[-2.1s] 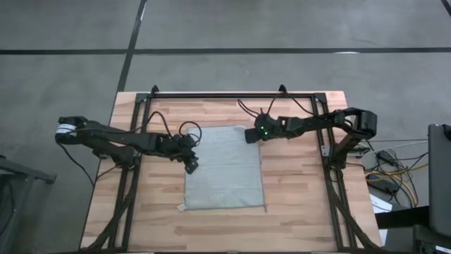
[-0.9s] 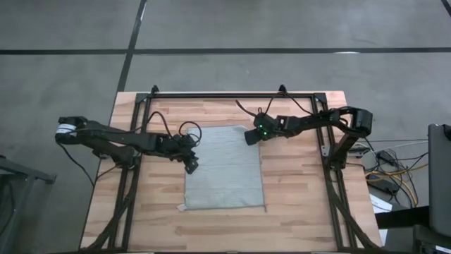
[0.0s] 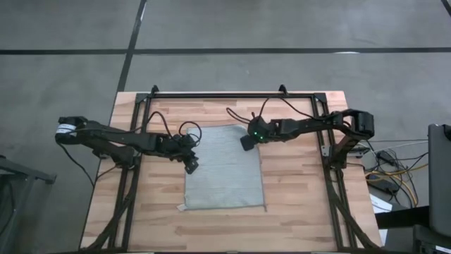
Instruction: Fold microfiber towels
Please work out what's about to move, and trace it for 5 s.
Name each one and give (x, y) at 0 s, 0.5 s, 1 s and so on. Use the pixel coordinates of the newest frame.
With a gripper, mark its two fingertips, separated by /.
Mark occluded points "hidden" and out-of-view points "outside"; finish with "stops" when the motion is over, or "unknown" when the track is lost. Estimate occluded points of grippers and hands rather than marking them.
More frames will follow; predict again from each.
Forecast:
robot's right gripper: (251, 136)/(251, 136) (250, 141)/(250, 141) (244, 151)/(244, 150) (239, 149)/(239, 148) (240, 151)/(240, 150) (234, 151)/(238, 148) (233, 151)/(237, 147) (241, 132)/(245, 129) (242, 128)/(245, 126) (242, 127)/(245, 126) (240, 125)/(242, 124)

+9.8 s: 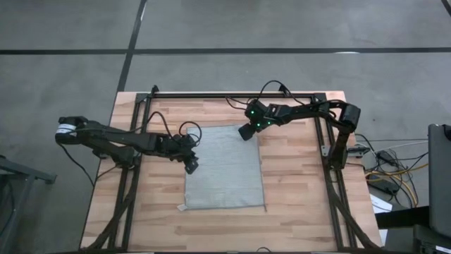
robot's left gripper: (195, 154)/(198, 158) (195, 154)/(198, 158) (195, 154)/(198, 158) (195, 154)/(198, 158) (195, 154)/(198, 158) (195, 150)/(198, 154) (195, 147)/(199, 151) (191, 140)/(194, 144) (186, 131)/(189, 134) stops

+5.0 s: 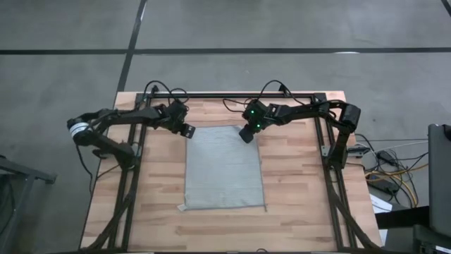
robot's left gripper: (184, 129)/(188, 131) (185, 131)/(189, 133) (185, 130)/(189, 132) (186, 133)/(186, 133) (187, 132)/(187, 132) (189, 127)/(189, 127) (186, 128)/(186, 128) (190, 132)/(190, 132) (190, 138)/(190, 138) (189, 148)/(189, 148) (190, 156)/(190, 156)
robot's right gripper: (243, 132)/(243, 132) (242, 132)/(242, 132) (242, 132)/(242, 132) (242, 132)/(242, 132) (242, 132)/(242, 132) (241, 134)/(241, 134) (242, 128)/(242, 128) (248, 130)/(248, 130) (246, 139)/(246, 139) (244, 146)/(245, 146) (244, 155)/(244, 155)

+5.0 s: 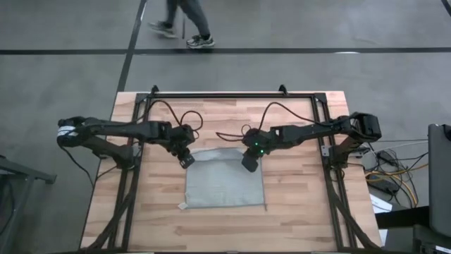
robot's left gripper: (190, 156)/(190, 156) (190, 160)/(190, 160) (190, 160)/(190, 160) (190, 160)/(190, 160) (190, 161)/(190, 161) (191, 161)/(191, 161) (190, 161)/(190, 161) (191, 160)/(191, 160) (191, 162)/(191, 162) (192, 165)/(192, 165) (191, 168)/(191, 168)
robot's right gripper: (244, 155)/(244, 155) (244, 161)/(244, 161) (244, 169)/(245, 167) (245, 168)/(248, 164) (254, 166)/(256, 163) (251, 166)/(253, 163) (253, 167)/(253, 166) (253, 165)/(253, 165) (255, 162)/(255, 162) (256, 165)/(256, 165) (257, 172)/(257, 172)

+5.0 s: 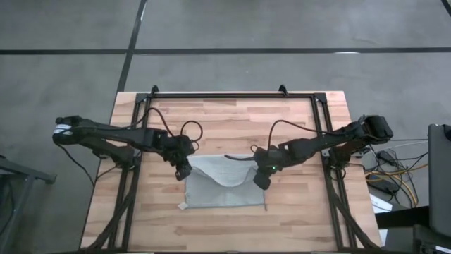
robot's left gripper: (191, 168)/(191, 168) (190, 172)/(190, 172) (189, 178)/(189, 178) (187, 184)/(187, 184) (185, 187)/(185, 187) (187, 184)/(187, 185) (188, 181)/(189, 184) stops
robot's right gripper: (257, 172)/(257, 172) (258, 176)/(258, 176) (259, 178)/(259, 178) (260, 183)/(260, 183) (261, 186)/(261, 186) (262, 185)/(262, 185) (260, 185)/(260, 185) (261, 188)/(261, 188) (260, 190)/(262, 187) (262, 186)/(264, 182) (259, 186)/(261, 184)

